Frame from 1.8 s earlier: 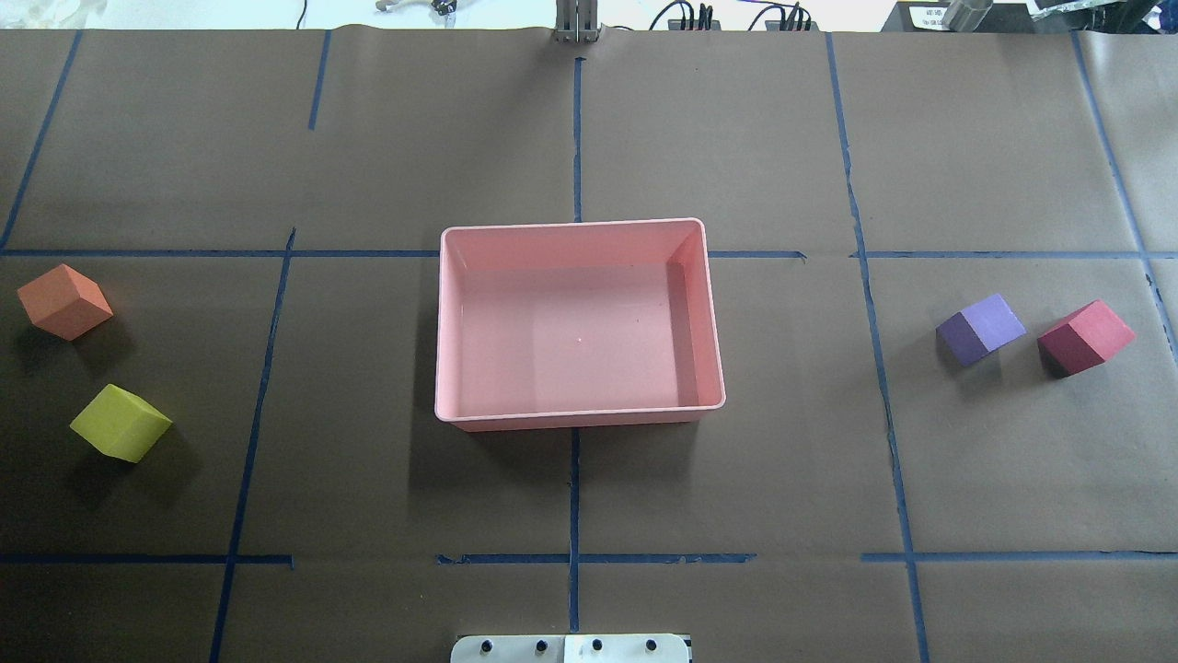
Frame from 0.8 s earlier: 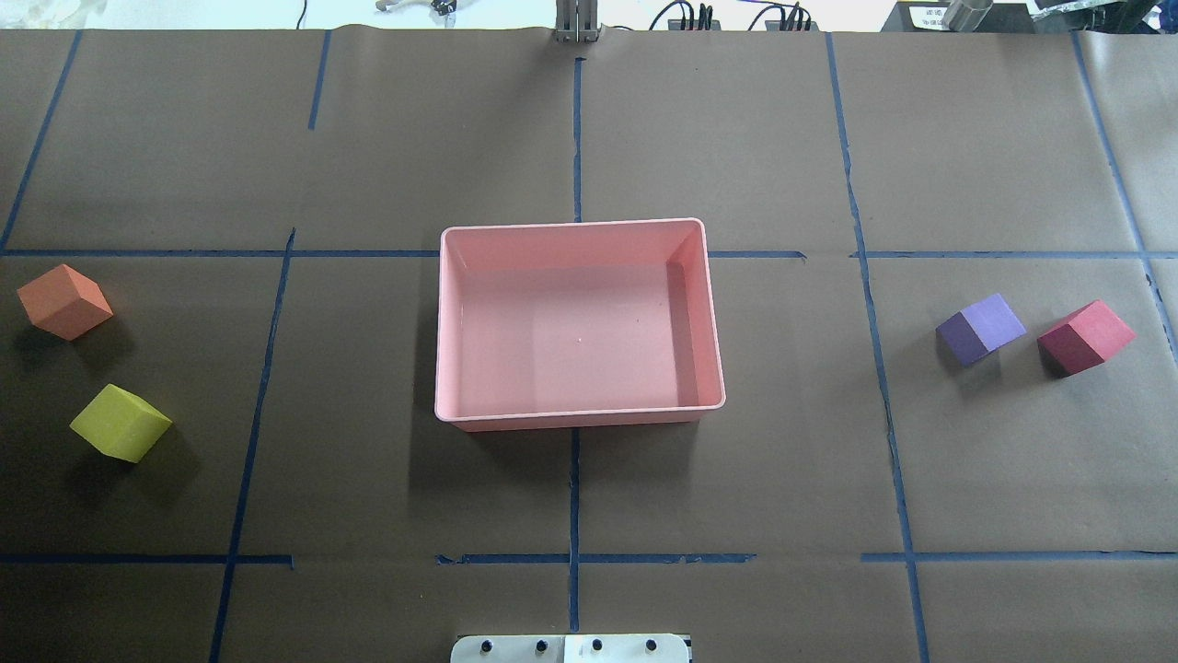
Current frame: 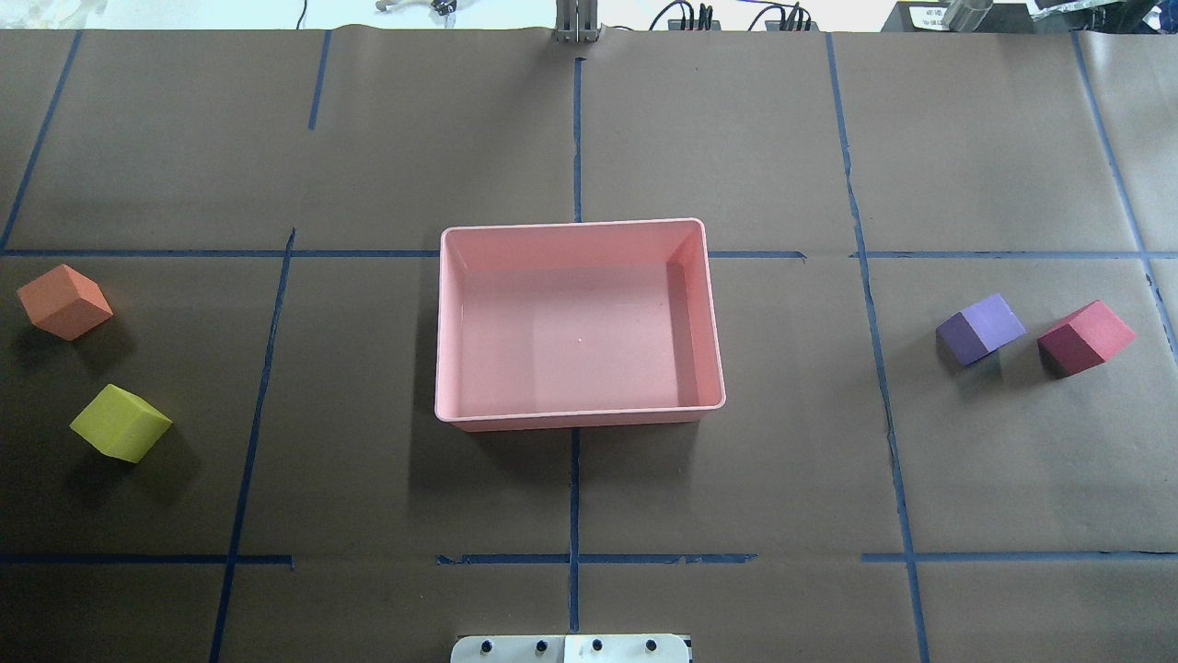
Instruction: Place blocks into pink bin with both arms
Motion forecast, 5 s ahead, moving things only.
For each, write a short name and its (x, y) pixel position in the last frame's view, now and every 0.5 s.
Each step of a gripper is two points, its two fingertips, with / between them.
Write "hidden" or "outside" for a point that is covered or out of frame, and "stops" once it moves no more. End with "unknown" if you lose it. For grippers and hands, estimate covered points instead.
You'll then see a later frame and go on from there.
red block: (1086, 337) (1086, 337) (1086, 337) (1086, 337) (1073, 327) (1054, 312) (1005, 285) (867, 312) (726, 342) (624, 363) (624, 363)
robot's left gripper: outside outside outside outside outside outside outside outside outside outside (8, 356)/(61, 387)
robot's right gripper: outside (1116, 341)/(1168, 304) (1090, 336)/(1138, 299) (1073, 343)/(1120, 311) (1064, 359)/(1103, 330) (1036, 334)/(1064, 311) (986, 308)/(1019, 283) (777, 336)/(821, 319) (629, 368)/(696, 364) (613, 380)/(685, 380) (658, 372)/(733, 373)

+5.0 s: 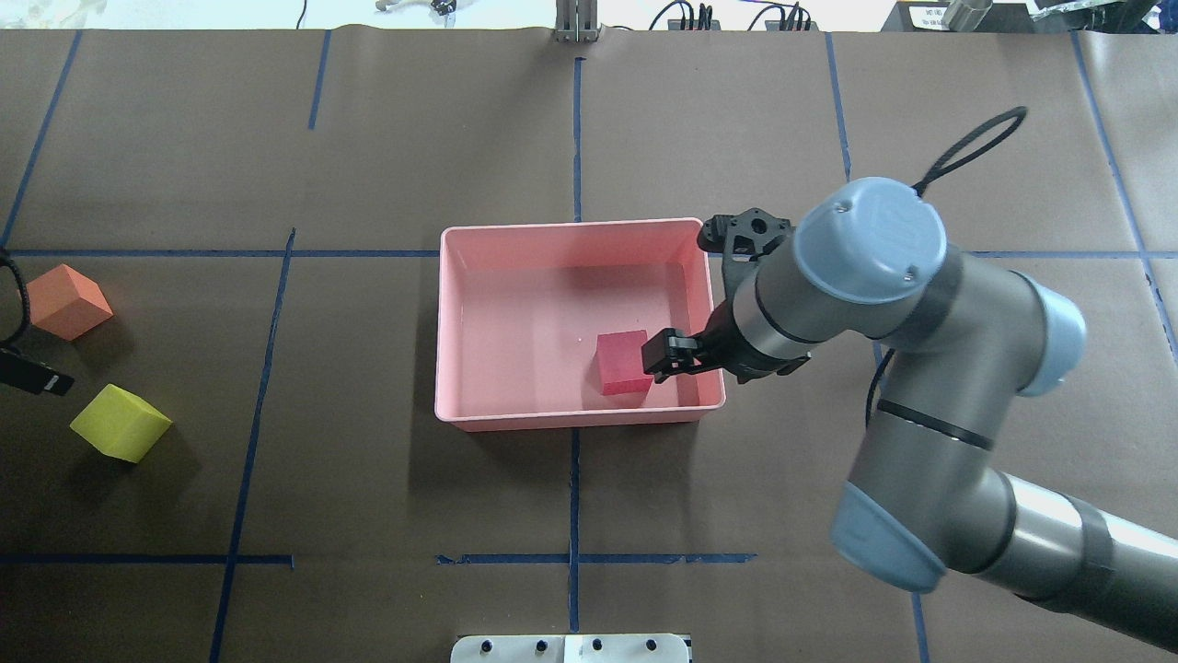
yellow block: (120, 422) (120, 422) (120, 422) (120, 422) (145, 413) (253, 373) (421, 305) (496, 300) (515, 279) stops
robot's left gripper: (14, 357)/(67, 387) (68, 375)/(123, 406) (83, 394)/(137, 424) (90, 408)/(143, 438) (126, 406)/(164, 422) (249, 368)/(283, 373) (409, 304)/(446, 297) (479, 297)/(521, 288) (491, 297)/(558, 286) stops
robot's right gripper: (667, 371)/(742, 372) (780, 340)/(858, 350) (798, 334)/(875, 346) (812, 328)/(889, 341) (870, 332)/(947, 339) (964, 331)/(1041, 325) (1000, 326)/(1074, 312) (997, 325)/(1063, 302) (966, 321)/(1015, 293) (948, 316)/(992, 289) (960, 320)/(1006, 295)

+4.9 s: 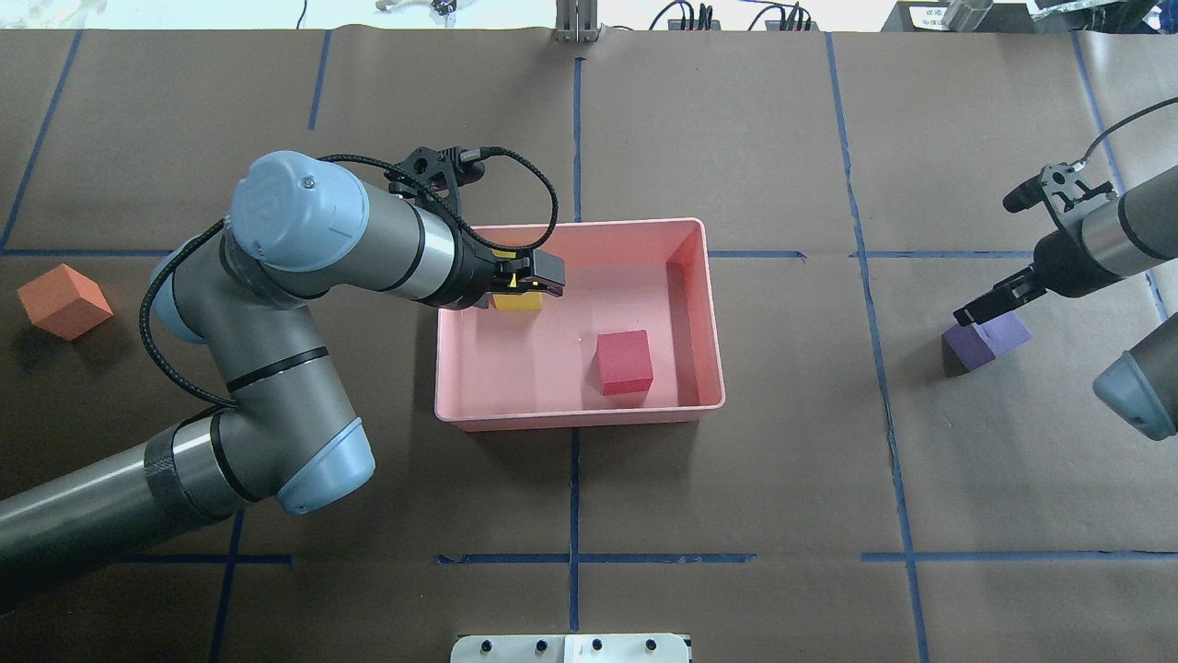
purple block: (985, 337) (986, 337) (964, 332) (844, 317) (695, 317) (657, 329) (662, 326) (654, 319) stops
robot's left gripper: (491, 299)/(558, 288) (490, 301)/(557, 290) (453, 289)/(521, 278) (296, 262)/(360, 270) (148, 230)/(205, 255) (102, 215)/(157, 243) (83, 210)/(139, 239) (52, 203)/(104, 238) (30, 207)/(72, 249) (31, 247)/(63, 288) (43, 274)/(72, 314)
robot's right gripper: (957, 319)/(1002, 293) (959, 332)/(1004, 308) (948, 335)/(979, 320) (837, 296)/(870, 291) (664, 300)/(705, 304) (623, 320)/(666, 324) (636, 309)/(682, 314) (638, 288)/(709, 298) (685, 262)/(760, 277) (712, 265)/(789, 281) (707, 275)/(784, 290)

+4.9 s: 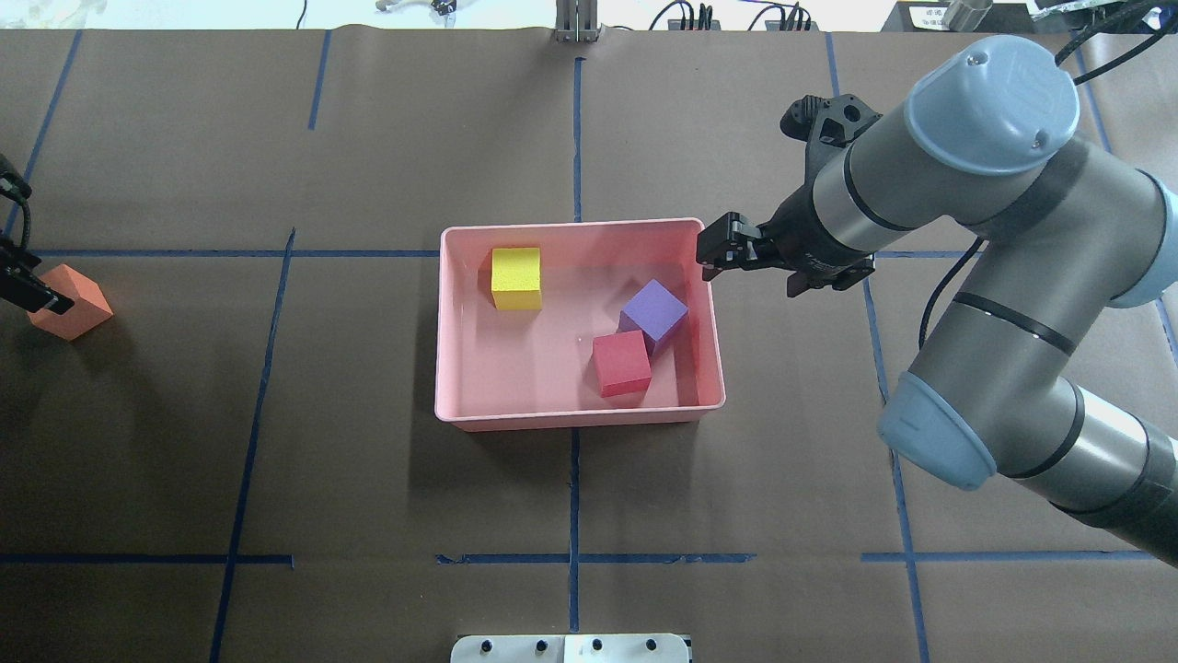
orange block: (64, 302) (68, 306) (74, 310) (184, 310) (351, 307) (478, 312) (512, 333) stops
robot's left gripper: (36, 267)/(66, 307) (52, 290)/(80, 329) (54, 296)/(82, 336) (99, 284)/(124, 303) (315, 271)/(346, 273) (475, 323)/(518, 322) (447, 345)/(513, 343) (274, 295)/(333, 298) (34, 300)/(87, 325) outside outside
robot's right gripper: (708, 273)/(785, 288) (705, 278)/(782, 293) (708, 281)/(784, 295) (763, 292)/(841, 306) (817, 292)/(894, 300) (835, 290)/(913, 297) (866, 285)/(944, 290) (996, 272)/(1073, 267) (1166, 262)/outside outside outside

